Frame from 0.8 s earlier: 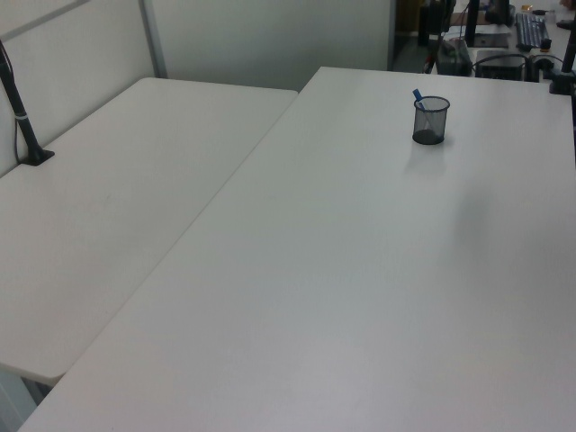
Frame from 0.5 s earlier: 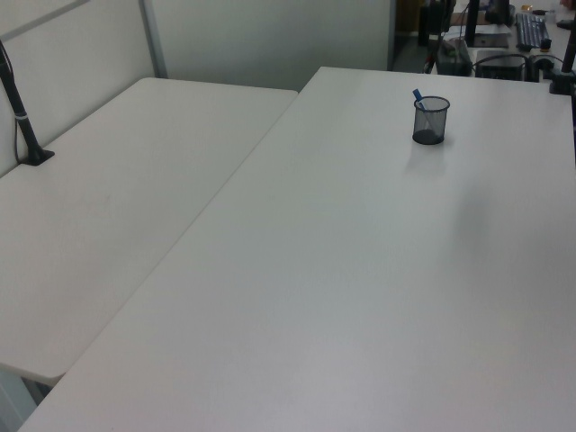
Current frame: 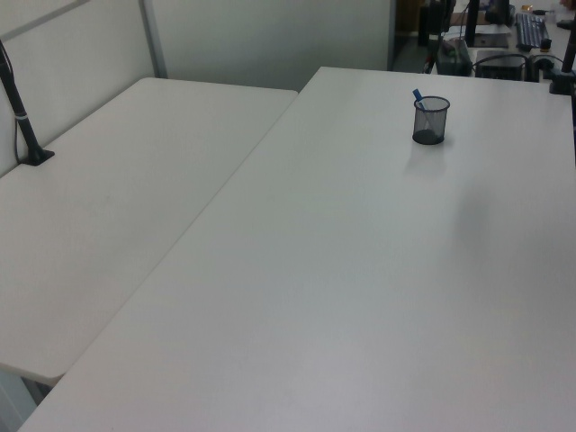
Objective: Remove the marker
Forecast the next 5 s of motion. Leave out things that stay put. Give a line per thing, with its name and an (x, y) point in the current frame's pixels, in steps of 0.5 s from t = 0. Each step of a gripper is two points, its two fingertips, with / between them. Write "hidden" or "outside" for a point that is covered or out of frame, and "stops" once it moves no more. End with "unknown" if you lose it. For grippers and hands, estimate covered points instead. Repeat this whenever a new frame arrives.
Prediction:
blue and white marker: (427, 114) (427, 114) (427, 114) (427, 115) (425, 106) (430, 75) (427, 83) (415, 129) (404, 159) (403, 164) (405, 166)
gripper: (443, 32)/(433, 50) (444, 30)/(441, 47) (440, 43)/(434, 62) (421, 85)/(410, 103) (406, 93)/(403, 96) (407, 56)/(405, 58) (411, 42)/(408, 44) (389, 122)/(388, 124) (374, 150)/(372, 152) (362, 163)/(361, 165) (364, 139)/(353, 154)

